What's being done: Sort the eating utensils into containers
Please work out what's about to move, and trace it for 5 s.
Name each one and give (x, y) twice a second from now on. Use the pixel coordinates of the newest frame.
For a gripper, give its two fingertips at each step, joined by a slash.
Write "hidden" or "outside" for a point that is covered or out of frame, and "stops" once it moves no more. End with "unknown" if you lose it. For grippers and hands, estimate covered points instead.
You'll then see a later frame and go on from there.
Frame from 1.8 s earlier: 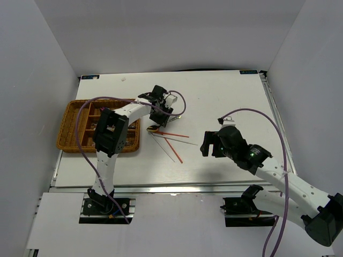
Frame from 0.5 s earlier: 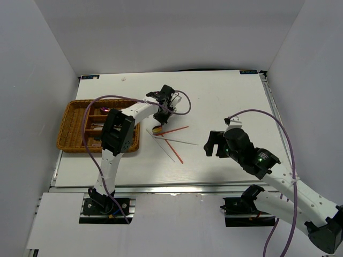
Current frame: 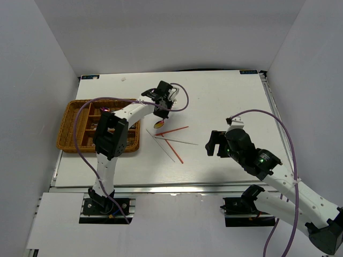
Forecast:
iridescent gold spoon: (166, 115) (160, 101) (116, 99) (115, 108) (115, 111) stops
robot's left gripper: (165, 118)/(165, 118) (160, 105)/(160, 105) (113, 97)/(113, 97) (112, 103)/(112, 103) (97, 99)/(107, 85) (88, 133)/(104, 123) (91, 132)/(107, 123) (92, 132)/(108, 123) (92, 132)/(109, 123) (94, 131)/(110, 123) (119, 127)/(132, 123)
robot's right gripper: (206, 146)/(223, 145) (208, 146)/(225, 146) (208, 146)/(225, 146) (207, 147)/(223, 146) (196, 148)/(212, 145) (176, 149)/(185, 145) (175, 153)/(180, 150) (178, 151)/(178, 151) (181, 156)/(181, 156) (180, 156)/(180, 156) (173, 152)/(173, 152)

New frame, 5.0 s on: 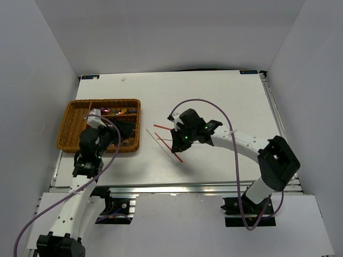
orange chopstick: (169, 147) (163, 138) (157, 129) (153, 123) (127, 98) (77, 103) (70, 116) hidden hidden hidden hidden
robot's left gripper: (123, 128)/(135, 124) (149, 130)/(153, 129) (153, 126)/(156, 124) (158, 123)/(158, 123) (114, 89)/(114, 89) (73, 101)/(73, 101) (67, 114)/(67, 114) (66, 118)/(73, 118) (57, 111)/(72, 101) (78, 141)/(94, 130) (81, 139)/(97, 128)
robot's right gripper: (172, 151)/(172, 151) (163, 136)/(163, 136) (160, 135)/(160, 135) (160, 134)/(160, 134) (177, 129)/(186, 126) (192, 138)/(202, 134) (195, 148)/(204, 145) (193, 147)/(203, 144) (180, 148)/(190, 144) (158, 142)/(166, 137) (151, 136)/(158, 132)

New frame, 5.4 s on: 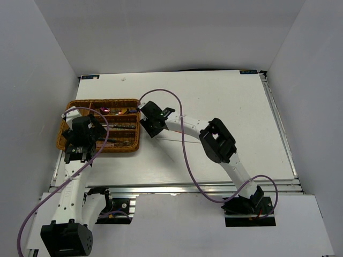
white chopstick: (160, 146) (161, 147) (161, 149) (164, 140) (166, 136) (159, 130) (147, 120) hidden (73, 109) (71, 117) hidden
robot's left gripper: (81, 138)/(97, 128) (81, 138)/(97, 127) (87, 132)/(104, 123) (142, 129)/(150, 131) (173, 141)/(180, 148) (170, 130)/(176, 136) (170, 128)/(170, 128) (84, 106)/(85, 106) (68, 110)/(68, 110) (67, 119)/(67, 119) (69, 123)/(74, 123)
robot's right gripper: (151, 135)/(155, 132) (152, 136)/(153, 135) (152, 140)/(152, 140) (160, 120)/(160, 120) (162, 115)/(162, 115) (164, 119)/(164, 119) (164, 118)/(168, 116) (192, 124)/(206, 122) (195, 133)/(209, 130) (196, 138)/(209, 134) (195, 138)/(208, 134)

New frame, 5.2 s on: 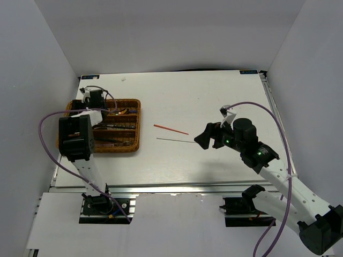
white chopstick: (180, 141) (180, 141) (180, 141) (180, 142) (180, 150) (180, 160) (180, 160) (178, 153) (177, 136) (176, 134) (171, 134)
robot's left gripper: (66, 119)/(76, 119) (61, 113)/(77, 103) (76, 138)/(92, 126) (80, 137)/(96, 126) (80, 136)/(96, 125) (81, 136)/(97, 125) (83, 134)/(99, 124) (97, 129)/(113, 123) (148, 133)/(155, 137) (169, 132)/(178, 138) (182, 135)/(182, 135)
robot's right gripper: (195, 138)/(208, 135) (188, 139)/(202, 135) (171, 141)/(180, 132) (165, 143)/(169, 135) (164, 144)/(164, 144) (167, 151)/(167, 151) (169, 150)/(169, 150) (168, 141)/(168, 141) (174, 120)/(174, 120) stops

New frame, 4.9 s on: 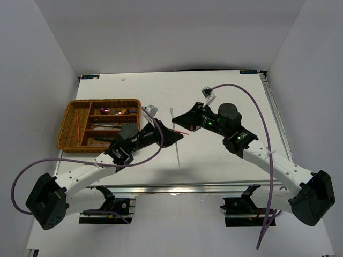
white chopstick: (175, 137) (152, 116) (95, 117) (69, 108) (67, 111) hidden hidden hidden (84, 127) stops
robot's left gripper: (180, 133)/(183, 135) (154, 113)/(154, 113) (76, 121)/(76, 121) (60, 108)/(60, 108) (63, 119)/(63, 119) (63, 124)/(69, 123) (65, 121)/(77, 117) (73, 123)/(89, 111) (83, 135)/(99, 125) stops
robot's right gripper: (173, 119)/(173, 119) (191, 114)/(201, 115) (199, 133)/(210, 133) (197, 139)/(208, 139) (197, 139)/(208, 140) (198, 142)/(208, 142) (196, 139)/(207, 140) (175, 132)/(187, 126) (171, 137)/(181, 129) (167, 136)/(176, 127) (164, 135)/(173, 126)

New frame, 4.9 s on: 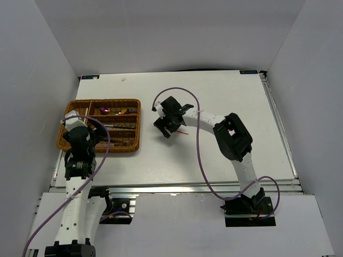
orange chopstick: (171, 130) (171, 130) (180, 141) (186, 139) (186, 132) (184, 131) (165, 112) (66, 109) (71, 117) hidden hidden
robot's left gripper: (84, 135)/(100, 125) (85, 135)/(101, 125) (99, 127)/(115, 121) (159, 139)/(169, 142) (176, 133)/(185, 134) (186, 130)/(187, 130) (171, 114)/(171, 114) (64, 110)/(64, 110) (68, 117)/(68, 117) (69, 118)/(78, 120) (68, 106)/(86, 101)
robot's right gripper: (165, 136)/(174, 126) (162, 130)/(164, 127) (170, 136)/(170, 136) (187, 128)/(187, 128) (184, 122)/(184, 122) (182, 122)/(182, 122) (185, 118)/(193, 119) (202, 126)/(213, 125) (202, 138)/(213, 136) (204, 140)/(214, 138) (209, 131)/(222, 129)

